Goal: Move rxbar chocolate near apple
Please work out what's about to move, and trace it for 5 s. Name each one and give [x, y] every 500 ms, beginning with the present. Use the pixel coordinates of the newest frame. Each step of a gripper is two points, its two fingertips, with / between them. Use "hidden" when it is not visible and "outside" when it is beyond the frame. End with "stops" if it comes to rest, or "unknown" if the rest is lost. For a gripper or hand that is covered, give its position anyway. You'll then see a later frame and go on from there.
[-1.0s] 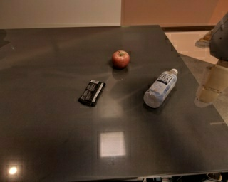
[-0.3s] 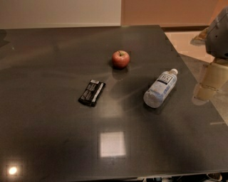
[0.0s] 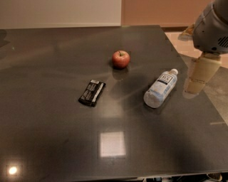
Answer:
black RXBAR chocolate bar: [92, 93] [92, 93] [92, 93] [92, 93] [92, 93] [92, 93] [92, 93] [92, 93] [91, 92] [92, 89] [96, 82]
robot gripper: [179, 38]/[188, 97] [152, 38]/[167, 91] [123, 44]/[145, 92] [102, 54]/[131, 93] [84, 63]/[120, 95] [78, 70]/[116, 96] [78, 76]/[112, 97] [80, 82]/[107, 97] [85, 86]/[99, 93] [88, 84]/[99, 91] [93, 76]/[103, 84]

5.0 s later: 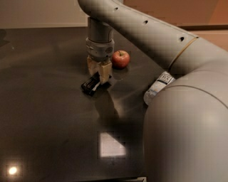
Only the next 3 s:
black RXBAR chocolate bar: [96, 82] [100, 74] [102, 71] [103, 72] stops
robot gripper: [93, 76]/[103, 84] [97, 69]/[106, 76] [100, 67]/[108, 73] [101, 66]/[108, 73] [96, 56]/[115, 76] [95, 47]/[120, 73] [95, 39]/[120, 66]

